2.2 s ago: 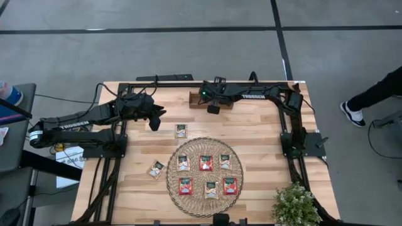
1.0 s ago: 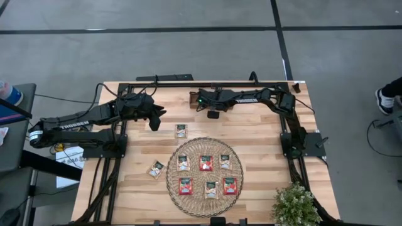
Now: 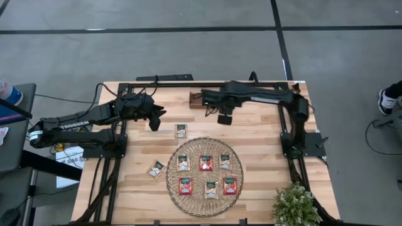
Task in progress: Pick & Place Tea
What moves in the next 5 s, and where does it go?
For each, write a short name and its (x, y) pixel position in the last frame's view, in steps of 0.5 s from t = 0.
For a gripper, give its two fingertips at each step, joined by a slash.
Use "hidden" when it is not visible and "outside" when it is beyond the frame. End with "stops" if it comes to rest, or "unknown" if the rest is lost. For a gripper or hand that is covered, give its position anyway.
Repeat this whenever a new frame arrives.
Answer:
robot's left gripper: (164, 108)/(166, 111) (164, 111)/(166, 114) (165, 112)/(167, 115) (161, 116)/(163, 119) (161, 117)/(162, 120) (161, 118)/(163, 121) (161, 119)/(162, 122) (161, 120)/(163, 123) stops
robot's right gripper: (226, 107)/(227, 101) (237, 133)/(238, 127) (237, 167)/(236, 161) (234, 183)/(232, 175) (230, 183)/(230, 176) (228, 182)/(229, 176) (228, 183)/(229, 178) (228, 181)/(229, 177) (228, 179)/(228, 179) (227, 179)/(227, 179) (230, 163)/(230, 163)

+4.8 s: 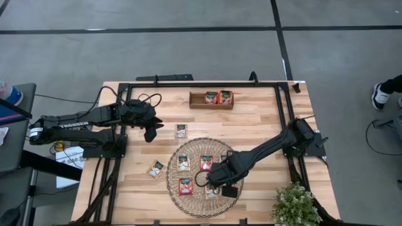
red tea packet: (227, 183) hidden hidden (213, 92) (211, 96) (211, 97) (211, 97) hidden hidden hidden (211, 98)
robot's left gripper: (163, 122)/(164, 125) (165, 120)/(166, 123) (168, 114)/(169, 118) (166, 110)/(168, 113) (166, 110)/(168, 113) (166, 110)/(167, 113) (166, 110)/(167, 113) (166, 110)/(167, 113) (163, 115)/(165, 118) (164, 125)/(165, 129) (164, 133)/(165, 136)
robot's right gripper: (229, 176)/(229, 176) (221, 137)/(221, 137) (220, 92)/(220, 92) (212, 86)/(212, 86) (210, 91)/(210, 91) (209, 92)/(209, 92) (209, 94)/(208, 93) (215, 91)/(214, 85) (211, 128)/(211, 122) (206, 152)/(205, 146) (207, 159)/(206, 153)

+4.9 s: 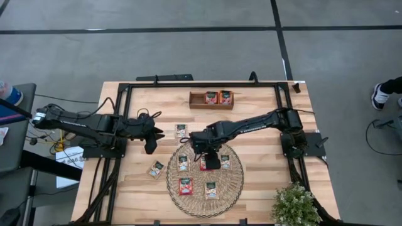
red tea packet: (207, 163) (207, 163) (207, 163) (206, 163) (204, 162) (203, 160) (203, 160) (206, 157) hidden hidden (213, 91)
robot's left gripper: (164, 132)/(165, 135) (163, 135)/(165, 139) (165, 135)/(166, 139) (170, 138)/(171, 142) (171, 139)/(173, 142) (171, 138)/(173, 142) (171, 137)/(173, 141) (171, 137)/(173, 140) (171, 136)/(173, 140) (171, 135)/(173, 138) (171, 133)/(173, 137)
robot's right gripper: (207, 158)/(207, 152) (207, 160)/(206, 154) (208, 158)/(208, 152) (208, 158)/(207, 152) (207, 160)/(207, 154) (208, 158)/(208, 156) (208, 156)/(208, 156) (208, 150)/(208, 150) (208, 132)/(208, 132) (210, 99)/(210, 99) (213, 87)/(213, 87)

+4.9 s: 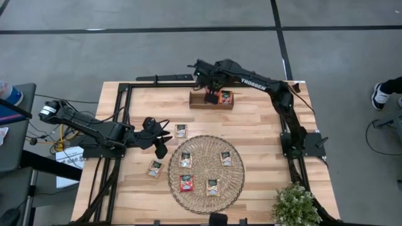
red tea packet: (212, 90) (214, 94) (215, 99) (214, 98) (213, 96) (213, 97) (213, 100) stops
robot's right gripper: (213, 87)/(213, 87) (212, 93)/(212, 93) (212, 97)/(212, 97) (211, 98)/(211, 98) (213, 97)/(213, 97) (211, 96)/(211, 96) (210, 96)/(210, 96) (210, 93)/(210, 93) (213, 91)/(213, 91) (216, 94)/(216, 94) (215, 94)/(215, 94)

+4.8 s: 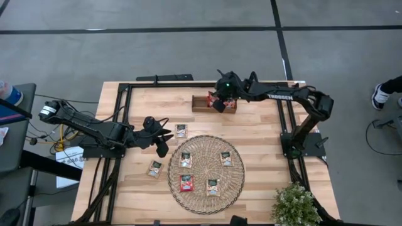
robot's left gripper: (172, 131)/(174, 135) (172, 131)/(174, 135) (172, 131)/(174, 135) (172, 131)/(174, 135) (172, 131)/(174, 135) (173, 136)/(174, 140) (173, 149)/(173, 153) (185, 158)/(186, 161) (193, 153)/(194, 156) (193, 156)/(195, 159) (200, 172)/(201, 176)
robot's right gripper: (215, 93)/(215, 93) (213, 97)/(213, 97) (213, 96)/(213, 96) (216, 96)/(216, 96) (215, 99)/(217, 96) (222, 113)/(224, 109) (242, 132)/(245, 128) (257, 129)/(260, 126) (250, 124)/(251, 120) (249, 123)/(249, 120) (255, 124)/(255, 121)

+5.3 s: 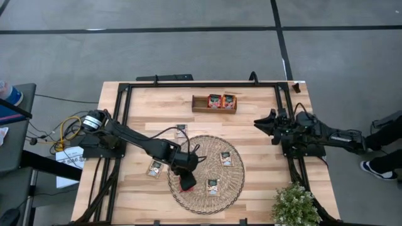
robot's left gripper: (189, 177)/(190, 180) (188, 177)/(190, 183) (187, 176)/(189, 182) (187, 172)/(189, 183) (186, 169)/(189, 180) (184, 170)/(187, 181) (185, 168)/(187, 176) (185, 170)/(187, 174) (191, 173)/(191, 173) stops

